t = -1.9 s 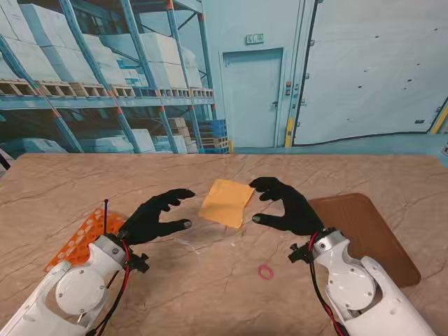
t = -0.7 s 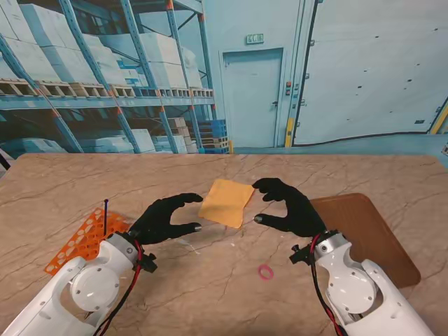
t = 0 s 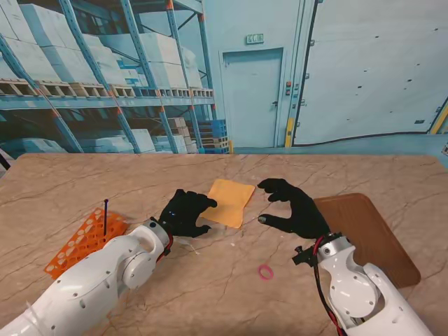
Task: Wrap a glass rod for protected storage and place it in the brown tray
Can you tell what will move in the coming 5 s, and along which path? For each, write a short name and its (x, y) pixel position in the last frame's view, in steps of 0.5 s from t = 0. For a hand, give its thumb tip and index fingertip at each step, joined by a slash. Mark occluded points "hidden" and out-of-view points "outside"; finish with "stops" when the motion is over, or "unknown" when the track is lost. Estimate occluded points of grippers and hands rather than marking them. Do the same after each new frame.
yellow cloth: (226, 203) (226, 203) (226, 203) (225, 204) (223, 207) (221, 213) (221, 215) (220, 217) (220, 219) (219, 221) (216, 229)
left hand: (209, 228)/(216, 205) (209, 225)/(217, 208) (210, 222)/(218, 210) (213, 221)/(222, 210) (215, 223)/(223, 213) (211, 230)/(221, 222) (211, 233)/(222, 225) (212, 234)/(223, 225) (213, 234)/(223, 226) (214, 235)/(224, 227) (212, 245)/(221, 235)

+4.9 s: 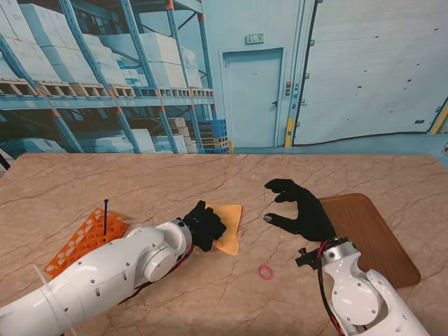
left hand: (212, 242)/(221, 233) (211, 253)/(219, 240) (212, 251)/(218, 235) (194, 221)/(196, 203) (163, 214)/(162, 192) (131, 215)/(125, 189) (118, 217)/(110, 191) (114, 221)/(106, 198) (110, 225)/(101, 204) (108, 225)/(102, 210) (107, 224)/(104, 214)

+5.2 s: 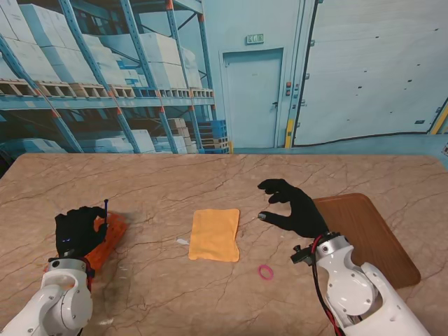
left hand: (106, 224)/(105, 216) (104, 225)/(104, 220) (104, 224)/(105, 221) (105, 223)/(106, 221) (107, 221)/(107, 219) (108, 221)/(108, 219) (108, 223)/(108, 220) (109, 226)/(109, 222) stops

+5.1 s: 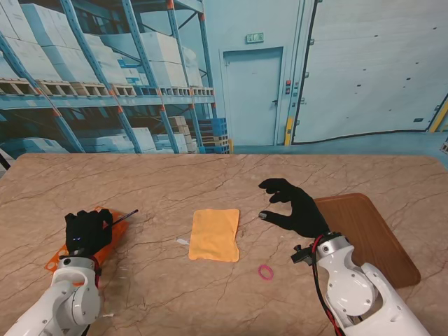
blue glass rod: (114, 223) (115, 222) (117, 223) (115, 221) (113, 218) (122, 213) (148, 205) (186, 206) (206, 216) (216, 225) (222, 230)
left hand: (110, 227)/(111, 223) (112, 225)/(113, 223) (113, 225)/(114, 223) (113, 223)/(113, 220) (114, 220)/(115, 216) (120, 215)/(123, 211) (145, 207)/(147, 204) (180, 210)/(183, 206) (200, 219)/(203, 216) (210, 227)/(214, 224) (216, 231)/(220, 227)
right hand: (260, 215)/(260, 186) (260, 214)/(260, 186) (260, 214)/(260, 186) (260, 214)/(261, 185) (260, 214)/(261, 185) (261, 214)/(261, 185) (263, 216)/(264, 186) (270, 217)/(271, 187) (274, 216)/(276, 186) stops

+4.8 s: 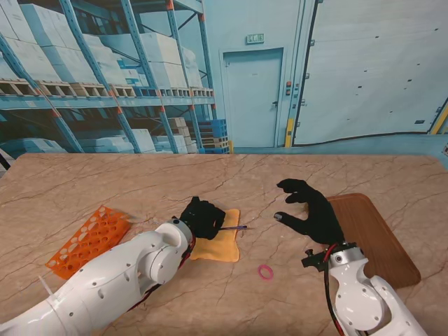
left hand: (216, 230)/(220, 226) (216, 233)/(219, 229) (215, 235)/(219, 230) (215, 236)/(219, 229) (220, 234)/(222, 225) (212, 242)/(213, 231) (202, 252)/(201, 241) (199, 256)/(197, 246) (197, 254)/(195, 244) (198, 250)/(196, 241) (202, 248)/(199, 239)
right hand: (275, 216)/(278, 185) (276, 216)/(279, 185) (277, 216)/(279, 185) (277, 216)/(279, 185) (272, 217)/(274, 188) (252, 226)/(252, 204) (237, 246)/(232, 228) (239, 262)/(229, 246) (239, 259)/(229, 250) (234, 254)/(229, 250) (231, 249)/(228, 245)

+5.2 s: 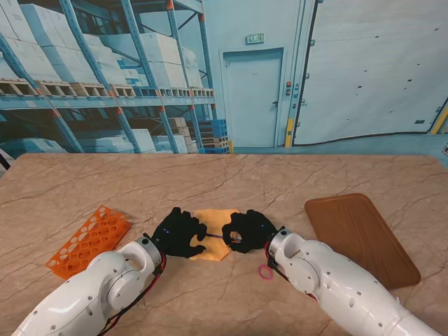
yellow cloth: (214, 234) (213, 231) (213, 229) (214, 228) stops
left hand: (204, 248)/(200, 239) (207, 247)/(200, 236) (207, 252)/(201, 235) (201, 247)/(201, 238) (202, 236)/(203, 228) (203, 229)/(206, 221) (204, 226)/(209, 215) (204, 225)/(211, 208) (207, 217)/(212, 202) (208, 216)/(212, 205) (209, 217)/(211, 208)
right hand: (230, 246)/(228, 243) (230, 239)/(228, 236) (231, 233)/(228, 229) (232, 229)/(230, 225) (233, 227)/(231, 222) (233, 226)/(231, 222) (235, 224)/(233, 216) (237, 221)/(235, 206) (233, 223)/(233, 203) (234, 222)/(233, 212) (233, 219)/(233, 212)

